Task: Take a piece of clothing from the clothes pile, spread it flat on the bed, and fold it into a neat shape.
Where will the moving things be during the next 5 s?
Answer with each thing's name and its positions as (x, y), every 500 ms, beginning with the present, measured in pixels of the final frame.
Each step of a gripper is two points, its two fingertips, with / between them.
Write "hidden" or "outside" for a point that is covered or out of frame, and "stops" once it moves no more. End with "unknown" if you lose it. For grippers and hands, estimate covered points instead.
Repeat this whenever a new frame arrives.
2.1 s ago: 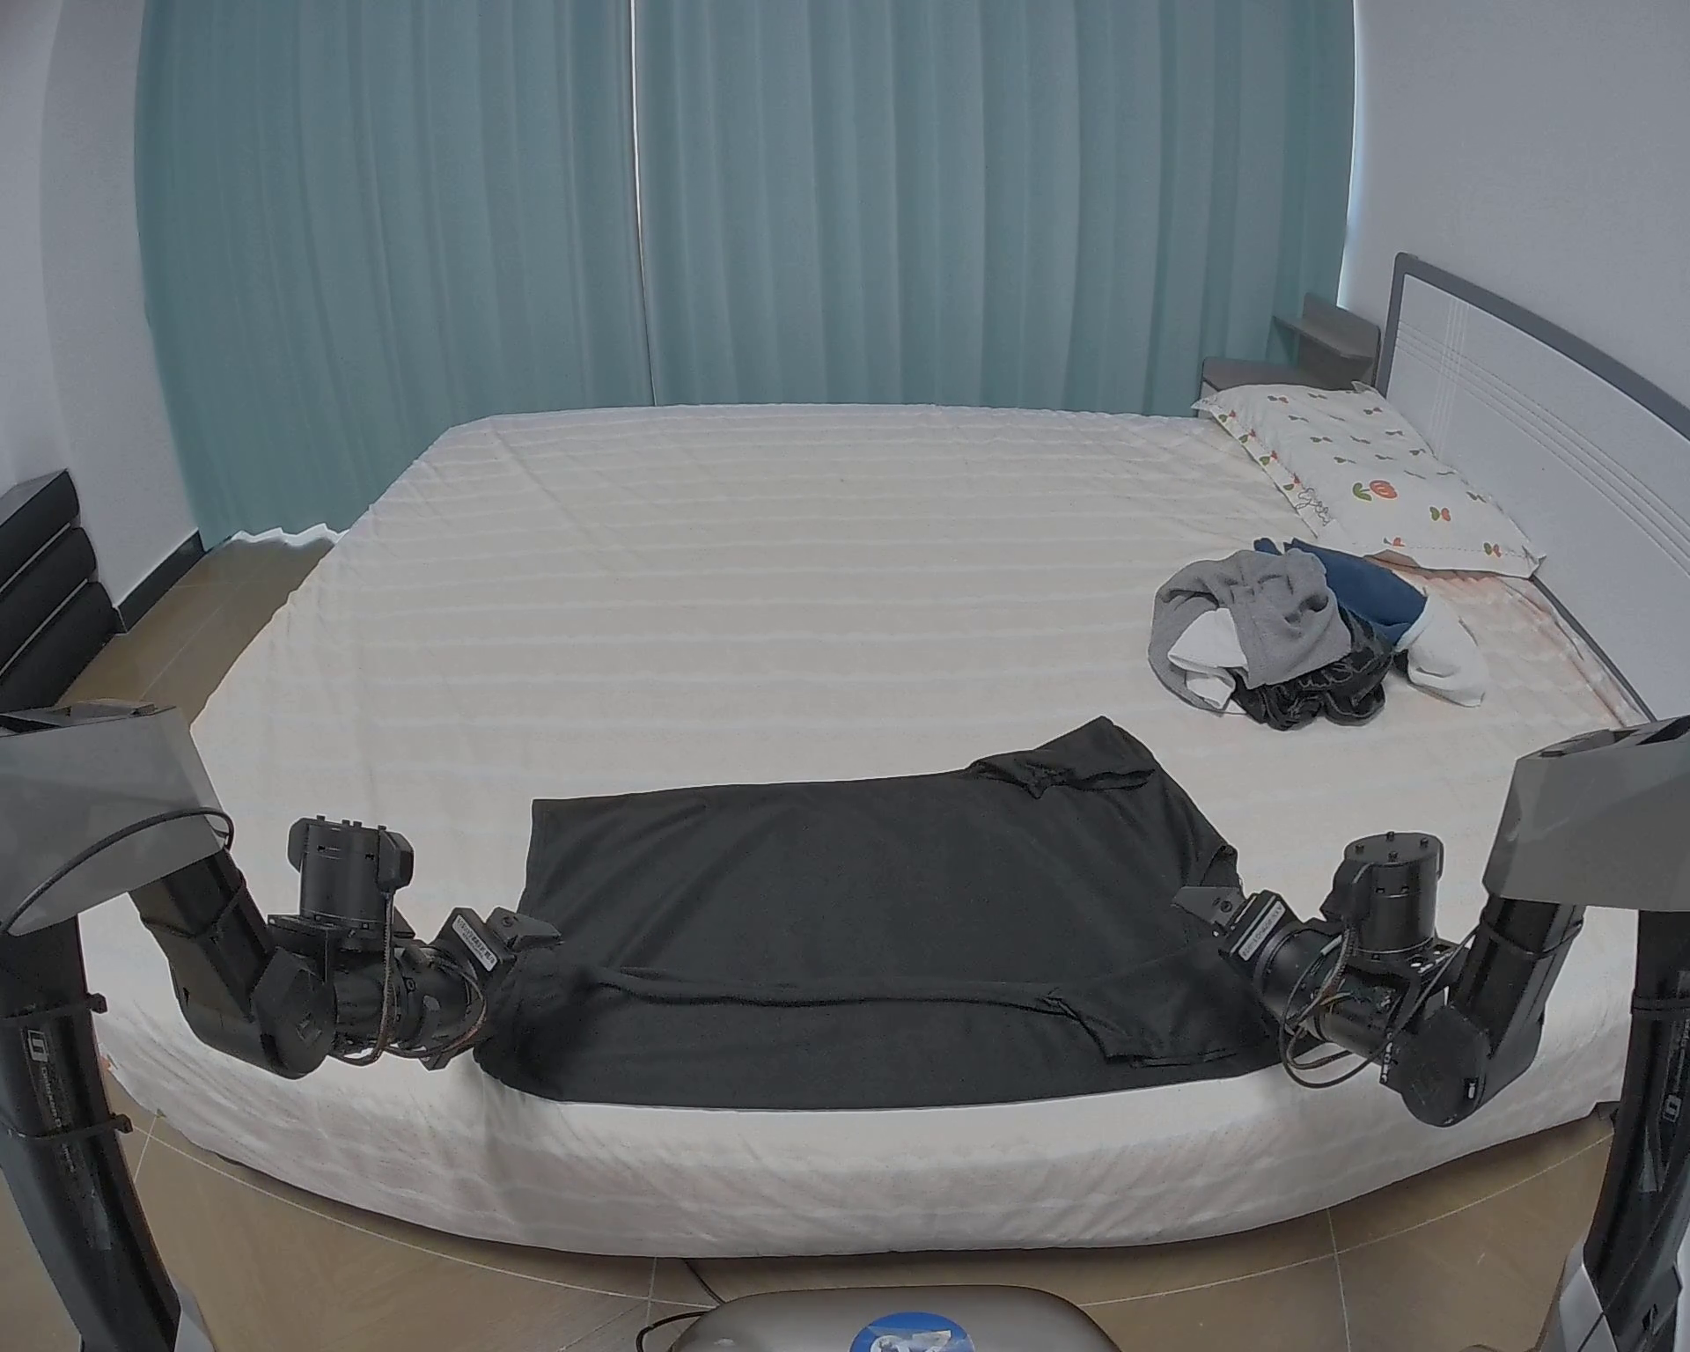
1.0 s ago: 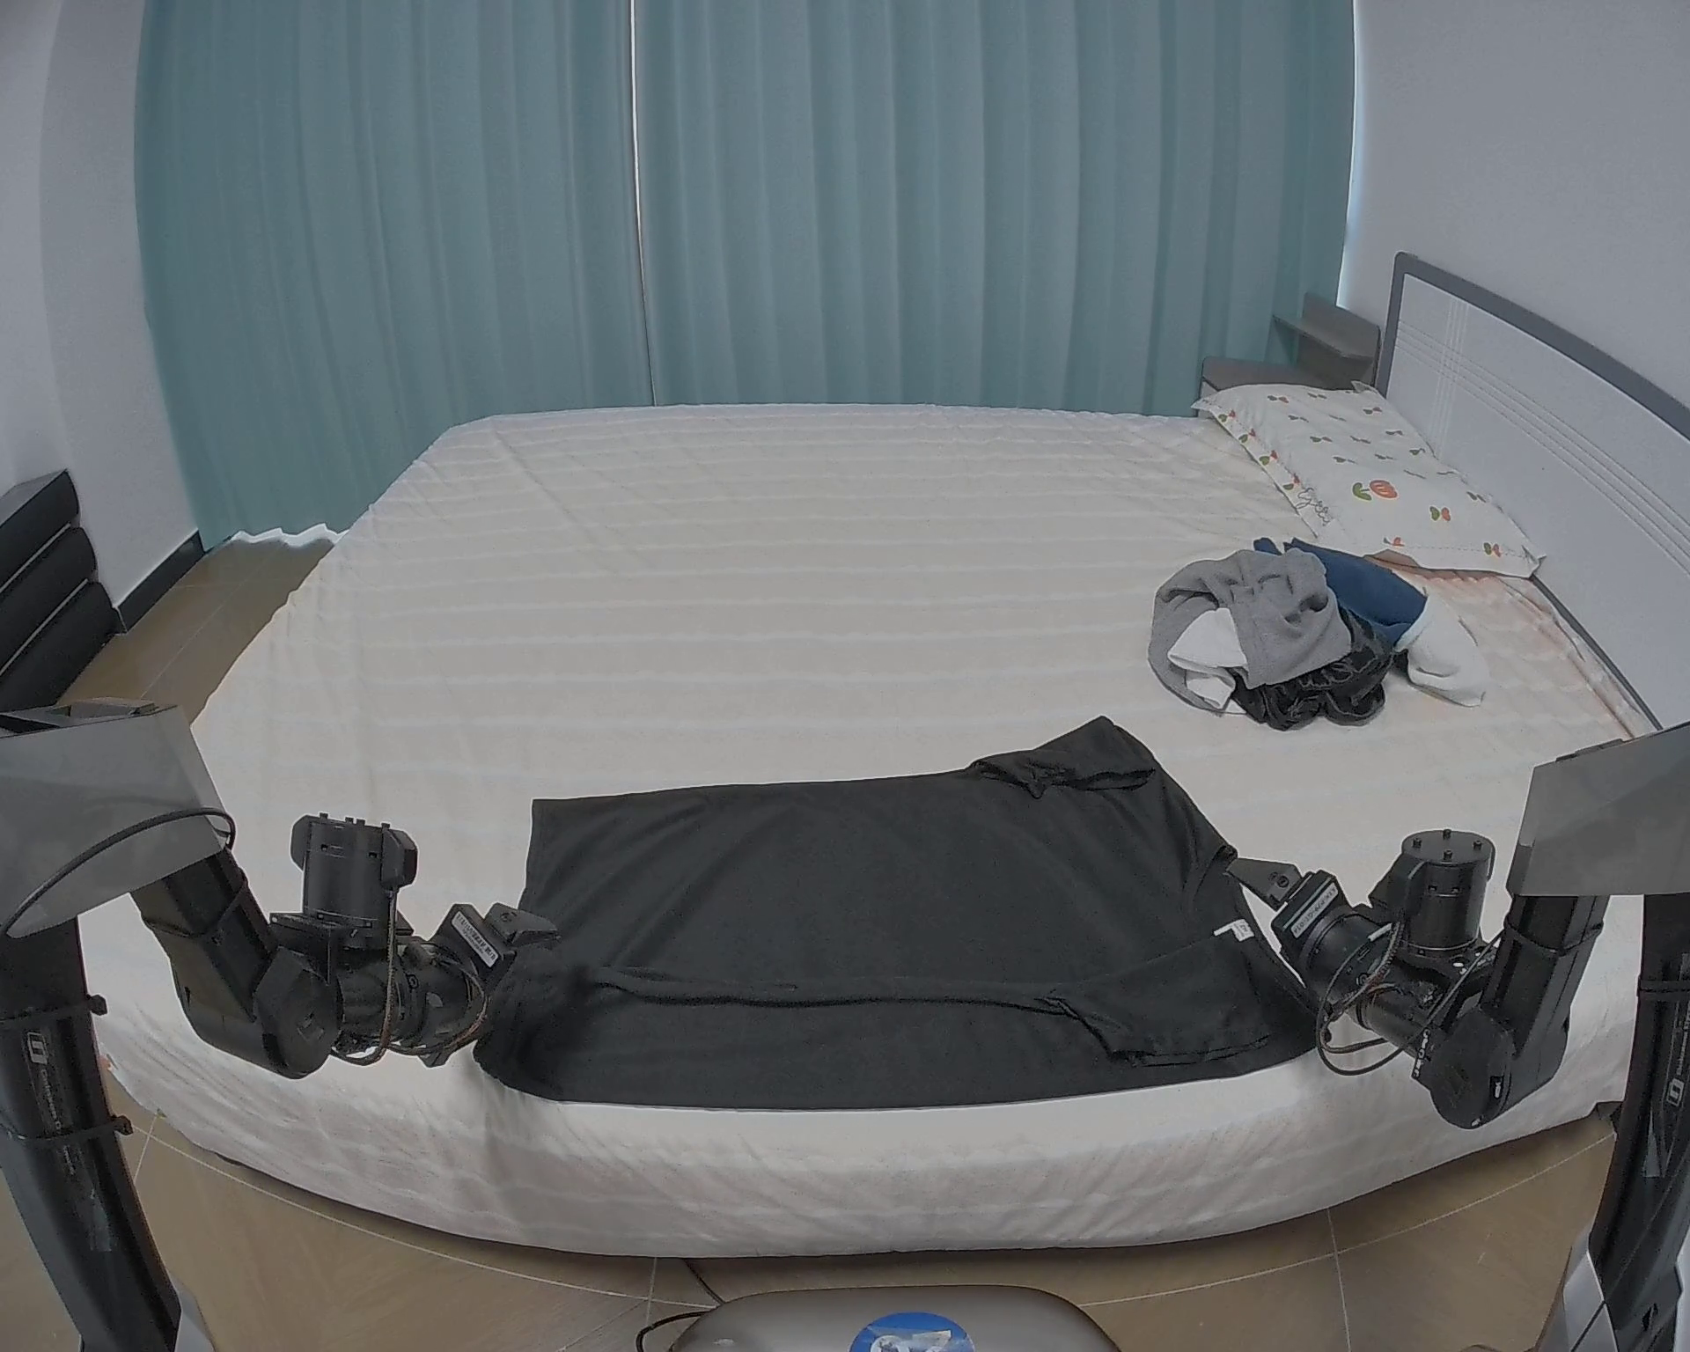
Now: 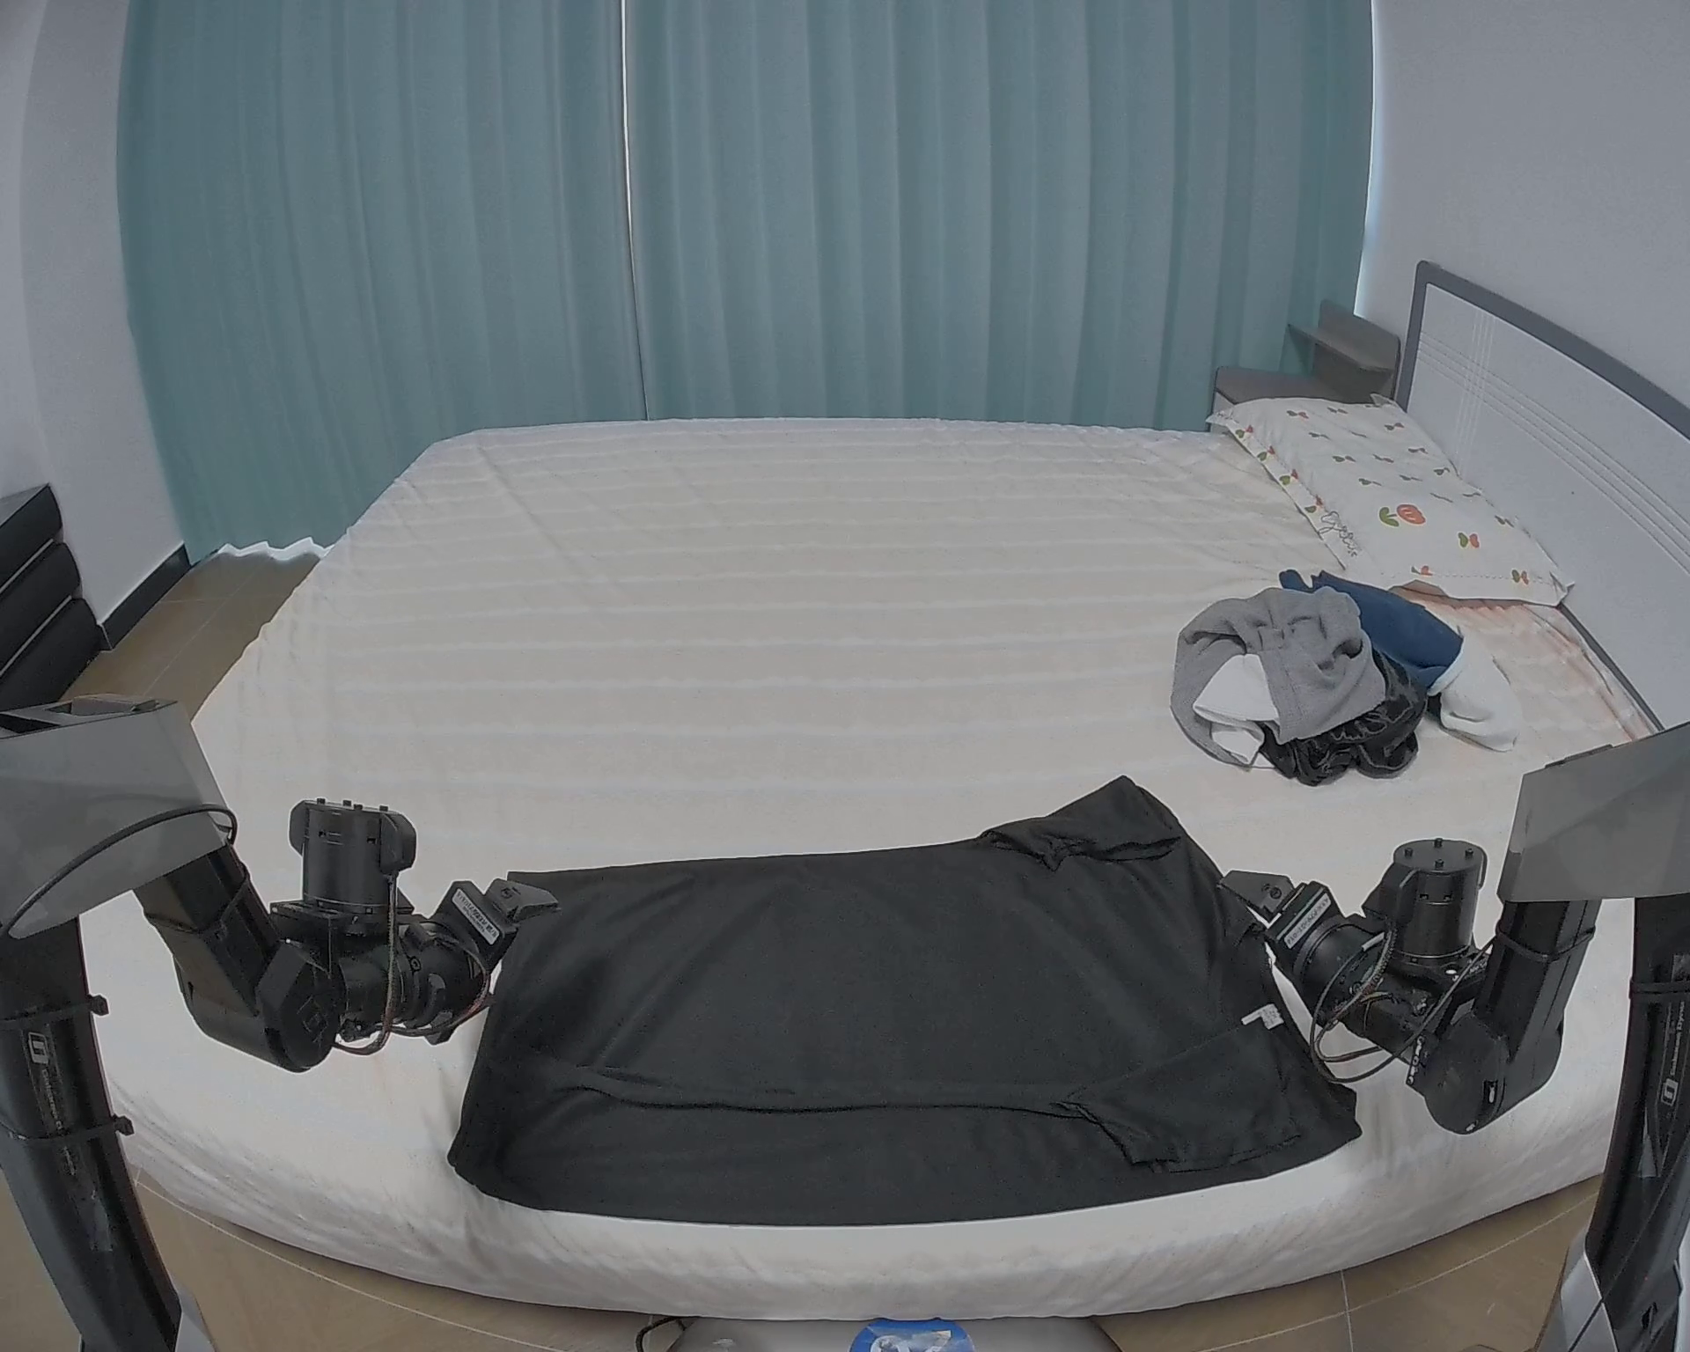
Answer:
robot's left gripper: (491, 991)/(551, 902) (466, 911)/(524, 822) (481, 842)/(543, 766) (490, 876)/(557, 814) (505, 888)/(575, 832) (530, 875)/(535, 872) (517, 853)/(521, 849) (517, 868)/(521, 863) stops
robot's right gripper: (1233, 870)/(1281, 950) (1239, 878)/(1286, 957) (1235, 894)/(1276, 977) (1223, 914)/(1265, 994) (1222, 917)/(1264, 997) (1228, 907)/(1270, 987) (1221, 853)/(1276, 918) (1159, 780)/(1219, 831) (1062, 813)/(1129, 863) (1051, 774)/(1120, 826) (1057, 630)/(1118, 683)

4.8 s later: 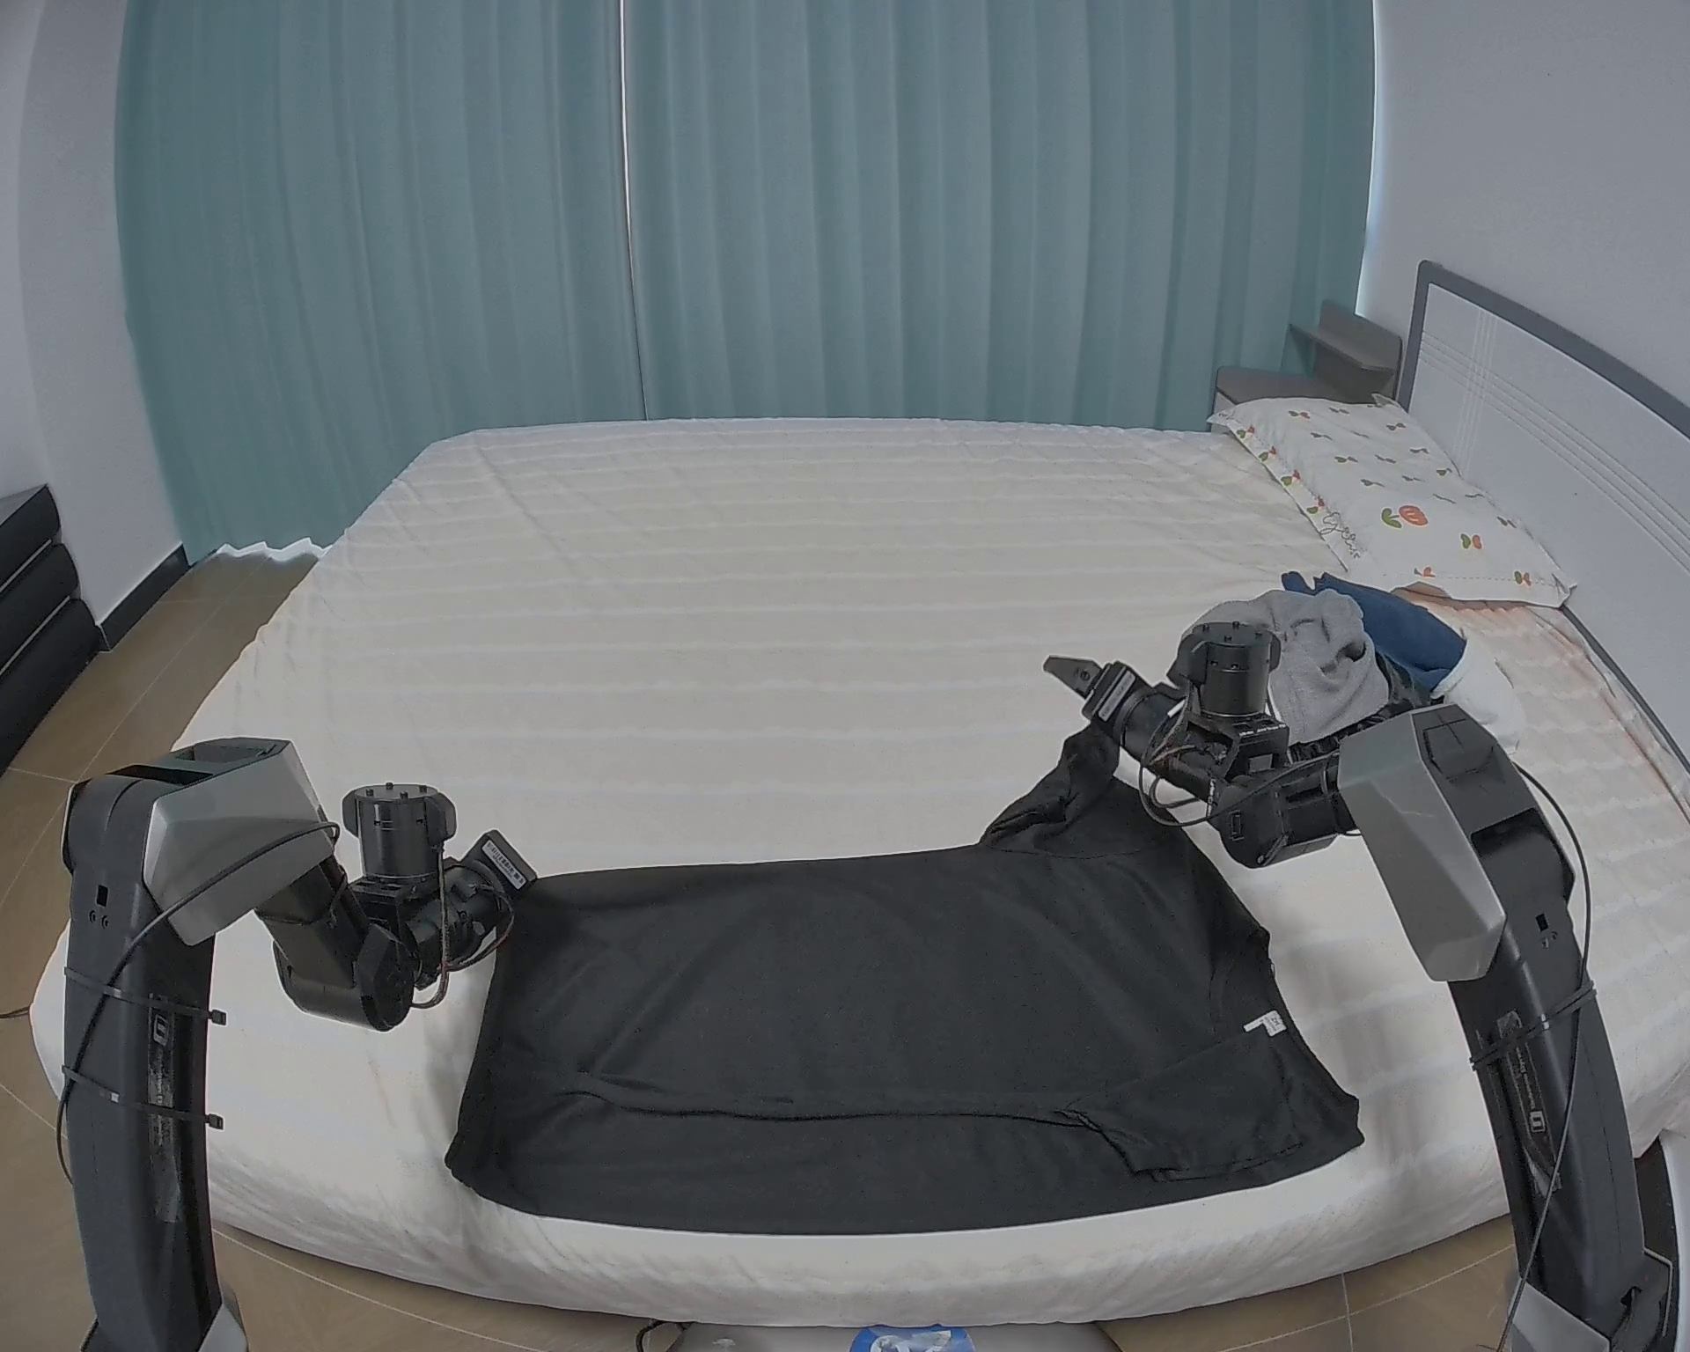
black T-shirt: (900, 1025) (900, 1025) (900, 1025) (900, 1025) (900, 1025) (900, 1023) (900, 1016) (898, 1013) (898, 1019) (898, 1035) (902, 1059)
robot's left gripper: (517, 871)/(521, 867) (517, 872)/(521, 868) (517, 872)/(521, 868) (518, 872)/(521, 867) (518, 872)/(522, 867) (517, 867)/(521, 863) (501, 845)/(505, 840) (494, 845)/(498, 841) (490, 842)/(494, 838) (485, 855)/(490, 851) (464, 887)/(469, 884)
robot's right gripper: (1056, 656)/(1119, 712) (1093, 686)/(1157, 738) (1134, 753)/(1201, 798) (1134, 771)/(1202, 810) (1129, 786)/(1177, 812) (1167, 782)/(1170, 785) (1197, 755)/(1201, 757) (1213, 760)/(1215, 763) (1224, 772)/(1227, 775) (1231, 810)/(1234, 813) (1239, 864)/(1242, 866)

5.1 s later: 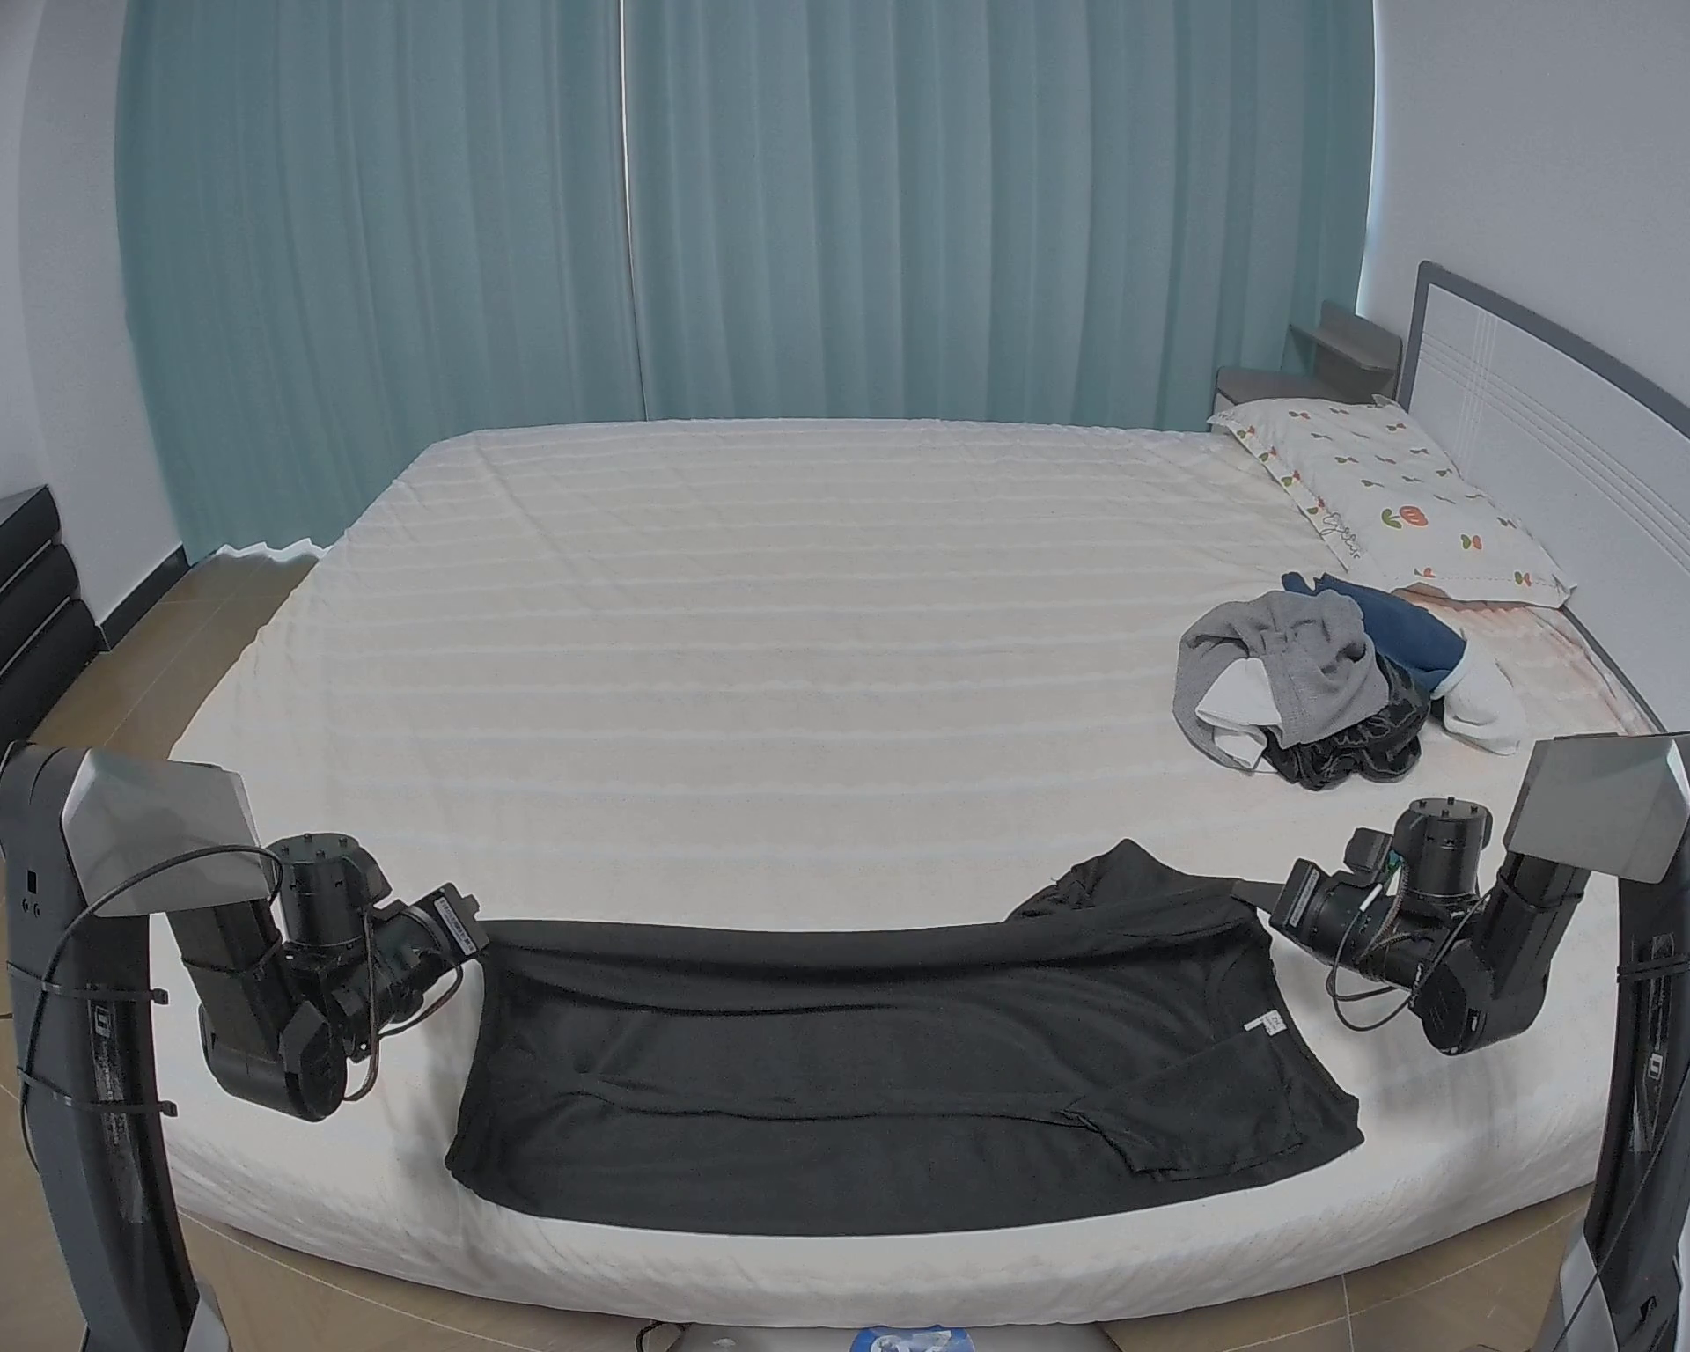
robot's left gripper: (466, 903)/(471, 900) (478, 981)/(483, 978) (483, 1015)/(489, 1013) (450, 1049)/(514, 1024) (421, 999)/(500, 953) (466, 989)/(531, 919) (473, 981)/(542, 914) (493, 973)/(516, 955) (482, 961)/(486, 957) stops
robot's right gripper: (1244, 877)/(1247, 879) (1267, 957)/(1270, 959) (1286, 1007)/(1289, 1009) (1270, 1026)/(1286, 1033) (1283, 927)/(1327, 973) (1269, 903)/(1306, 963) (1264, 899)/(1300, 961) (1264, 898)/(1301, 959) (1229, 892)/(1273, 950) (1255, 905)/(1264, 917) (1268, 889)/(1270, 892)

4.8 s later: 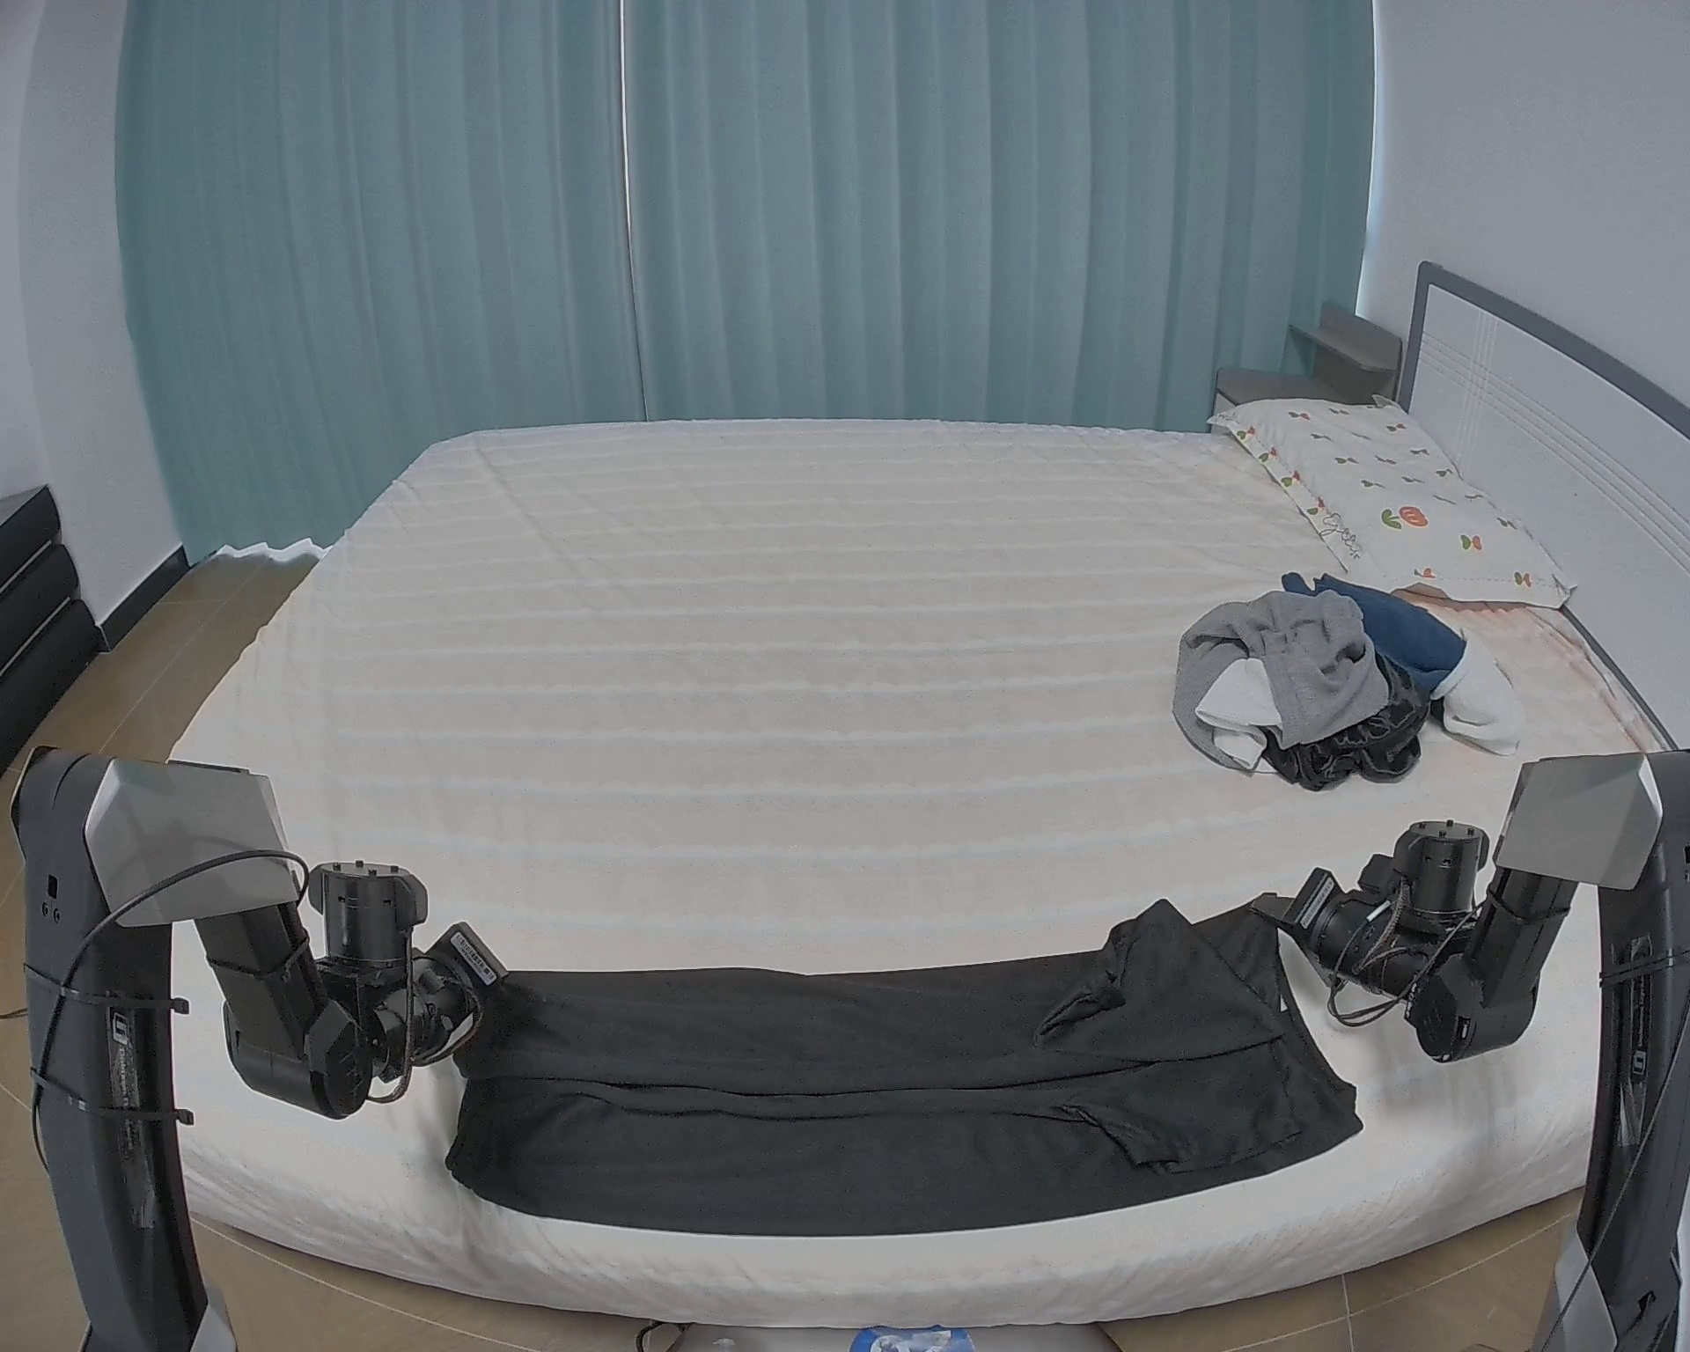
robot's left gripper: (482, 969)/(485, 965) (480, 975)/(485, 971) (451, 995)/(509, 915) (447, 980)/(502, 898) stops
robot's right gripper: (1265, 892)/(1267, 895) (1262, 880)/(1278, 903) (1239, 872)/(1287, 924) (1168, 898)/(1226, 938) (1195, 953)/(1212, 962) (1231, 973)/(1234, 975) (1236, 986)/(1258, 993) (1179, 909)/(1238, 946) (1080, 960)/(1149, 1000) (1039, 944)/(1112, 986) (1029, 846)/(1094, 905)

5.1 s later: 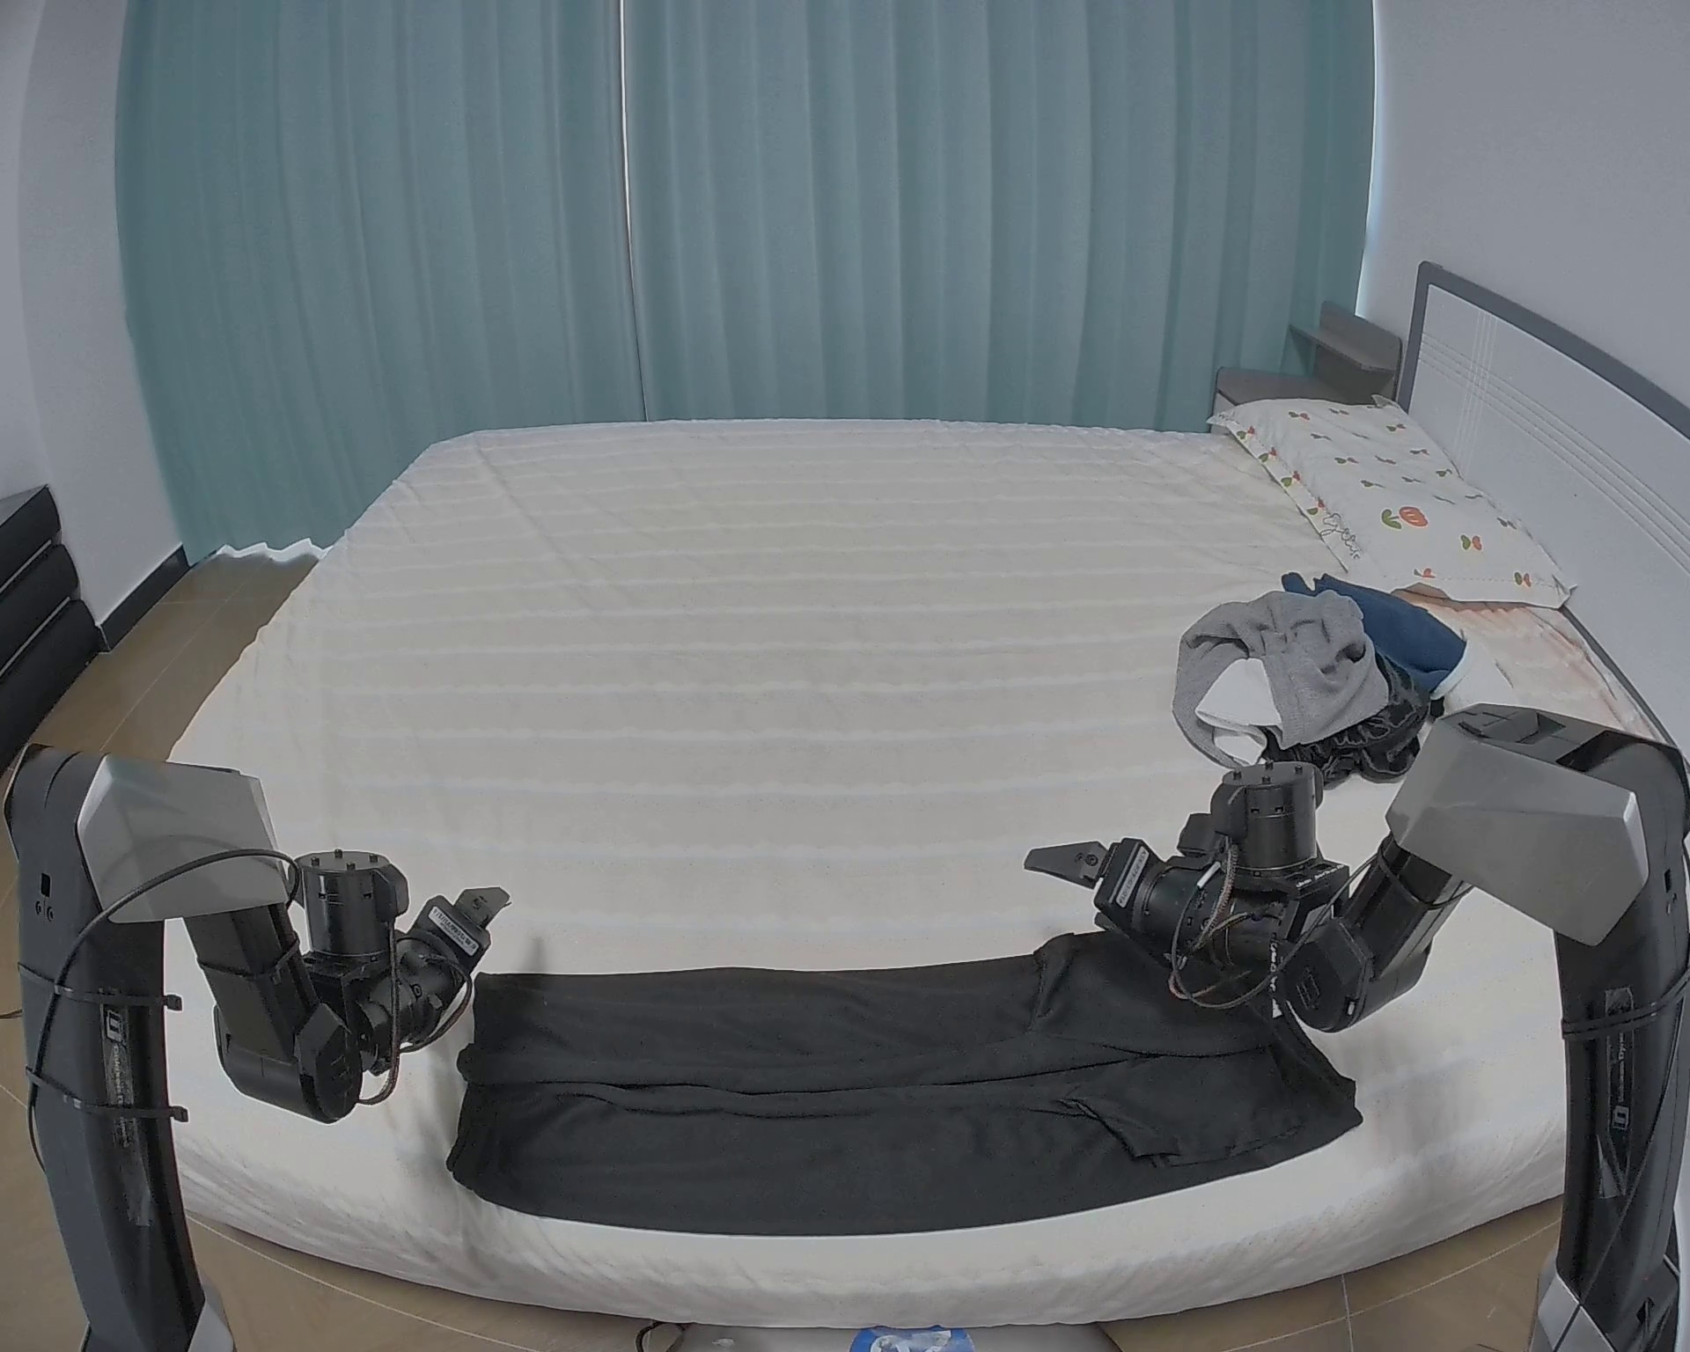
robot's left gripper: (447, 977)/(502, 896) (447, 977)/(502, 896) (448, 979)/(505, 899) (448, 980)/(505, 901) (448, 983)/(506, 904) (446, 978)/(502, 898) (433, 1030)/(513, 979) (466, 987)/(547, 941) (494, 978)/(518, 965) (473, 941)/(478, 937) (476, 944)/(482, 938)
robot's right gripper: (1035, 846)/(1101, 905) (1133, 917)/(1208, 953) (1166, 933)/(1241, 964) (1220, 973)/(1226, 975) (1239, 986)/(1243, 988) (1216, 958)/(1285, 982) (1222, 905)/(1288, 956) (1224, 931)/(1282, 1001) (1224, 946)/(1280, 1014) stops

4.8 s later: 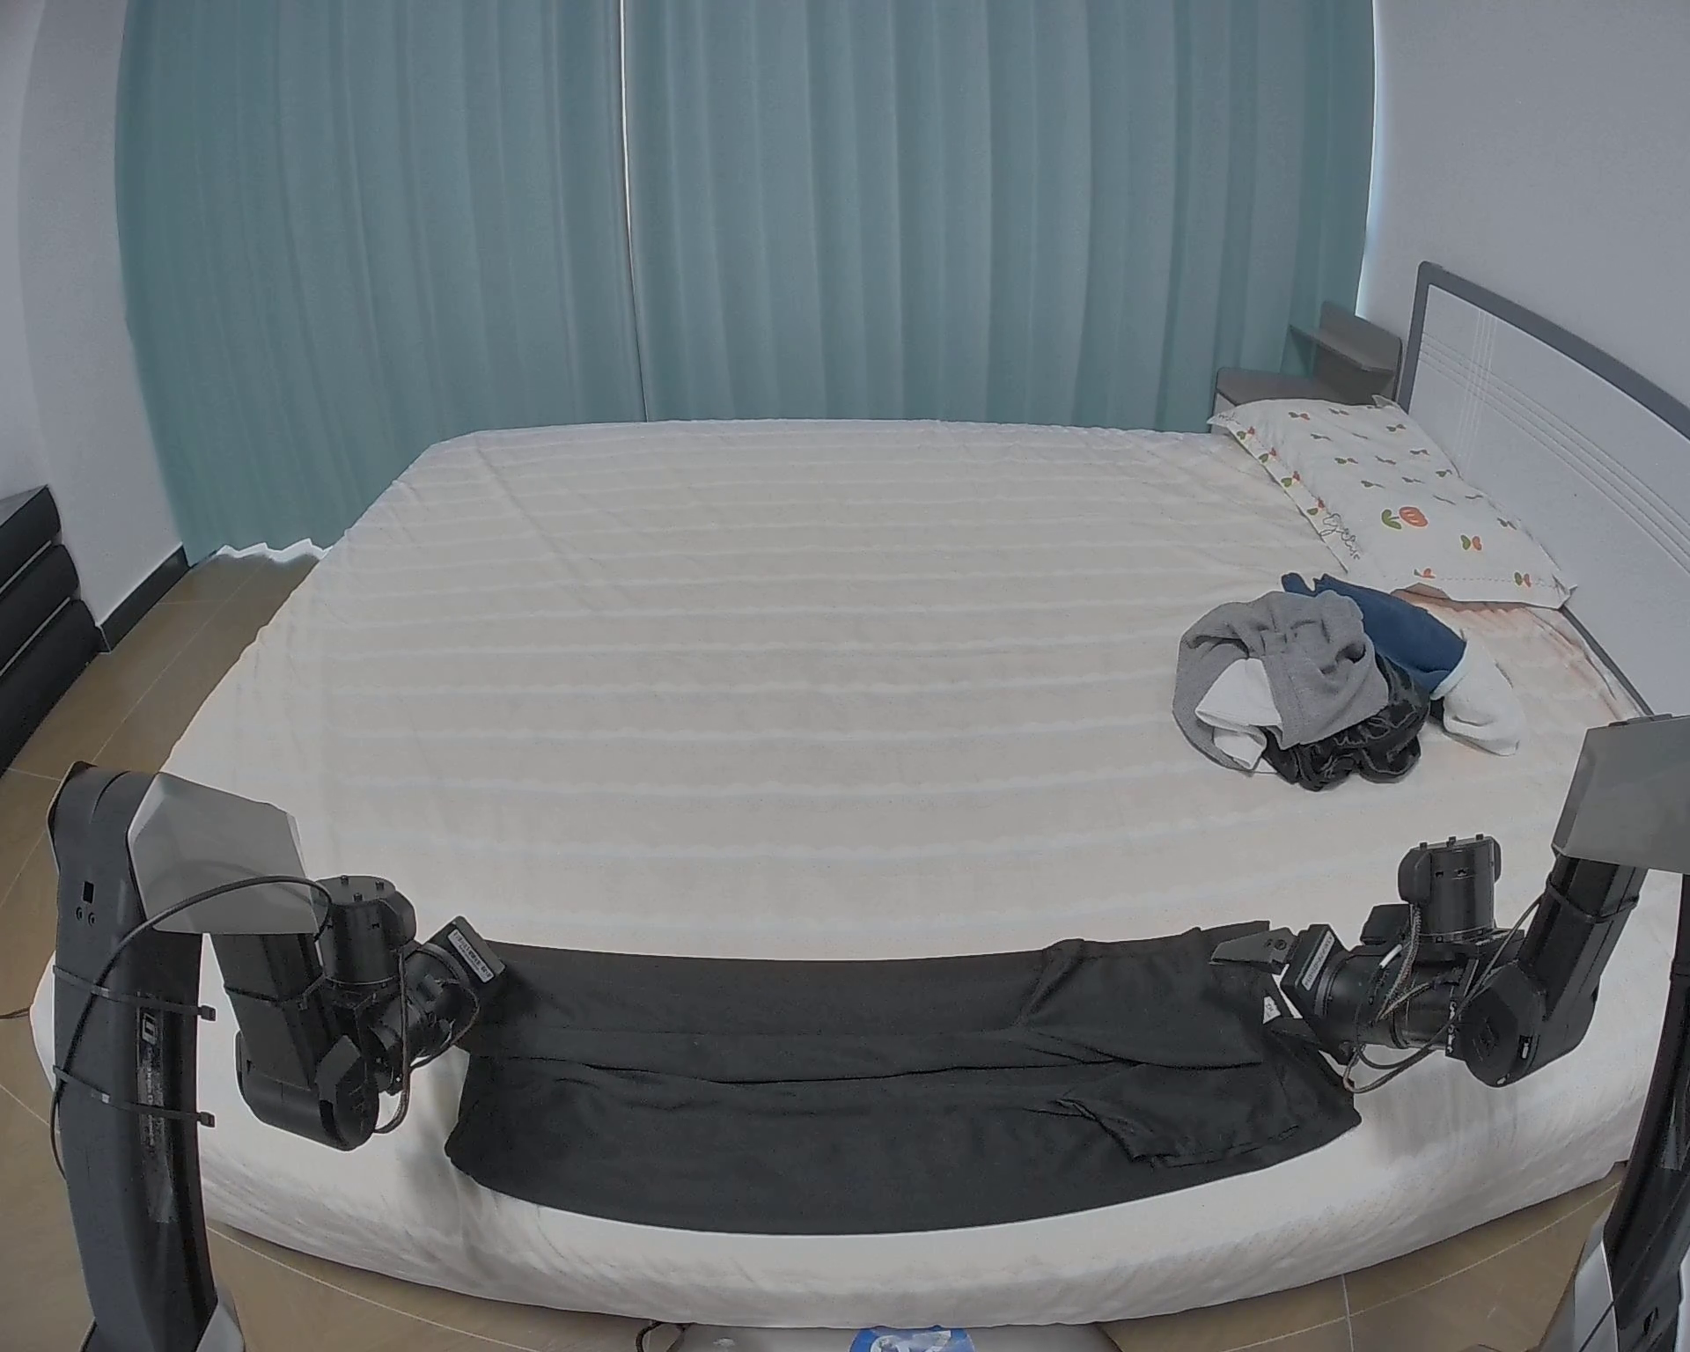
black T-shirt: (898, 1077) (898, 1079) (898, 1080) (895, 1052) (892, 1032) stops
robot's left gripper: (474, 941)/(478, 938) (434, 971)/(496, 906) (442, 1009)/(500, 941) (443, 1054)/(520, 1011) (463, 1096)/(545, 1064) (468, 1095)/(473, 1094) (431, 1103)/(503, 1086) (434, 1019)/(520, 975) (454, 1004)/(542, 957) (479, 1010)/(569, 970) (486, 1013)/(579, 982)
robot's right gripper: (1222, 944)/(1278, 1012) (1225, 951)/(1283, 1018) (1206, 996)/(1270, 1058) (1205, 998)/(1268, 1060) (1204, 1000)/(1267, 1061) (1203, 1004)/(1267, 1065) (1202, 1003)/(1267, 1063) (1199, 1002)/(1262, 1064) (1197, 993)/(1253, 1055) (1195, 1011)/(1252, 1071) (1194, 1013)/(1251, 1073)

